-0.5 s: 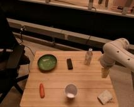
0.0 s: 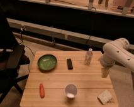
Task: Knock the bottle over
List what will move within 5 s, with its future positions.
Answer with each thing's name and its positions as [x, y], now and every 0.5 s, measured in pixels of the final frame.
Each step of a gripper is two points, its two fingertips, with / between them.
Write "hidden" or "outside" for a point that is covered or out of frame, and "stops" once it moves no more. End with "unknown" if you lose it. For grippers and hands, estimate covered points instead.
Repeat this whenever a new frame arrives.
robot's right gripper: [103, 77]/[99, 62] [103, 77]/[99, 62] [103, 77]/[99, 62] [104, 75]/[100, 60] [104, 72]/[100, 58] [104, 71]/[100, 57] [104, 70]/[100, 56] [103, 68]/[100, 55] [103, 68]/[100, 54] [102, 65]/[100, 56] [101, 64]/[99, 56]

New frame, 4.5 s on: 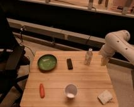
robot's right gripper: [102, 65]/[100, 56] [101, 64]/[99, 56] [100, 59]/[100, 58] [100, 59]/[99, 58] [99, 58]/[99, 57] [99, 58]/[99, 57] [99, 57]/[98, 56] [98, 57]/[98, 56] [98, 57]/[97, 56] [97, 57]/[97, 56] [97, 57]/[96, 56]

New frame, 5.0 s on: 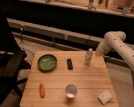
clear plastic bottle: [89, 57] [88, 57] [88, 57] [88, 57] [87, 56] [87, 56] [87, 56] [87, 56] stops
robot's right gripper: [97, 57]/[96, 56] [96, 56]/[96, 55] [95, 56]/[95, 55] [95, 56]/[94, 55] [94, 56]/[94, 55] [94, 56]/[93, 55] [93, 55]/[93, 55] [92, 55]/[92, 54] [91, 55]/[91, 54] [91, 55]/[90, 54] [89, 54]/[89, 53]

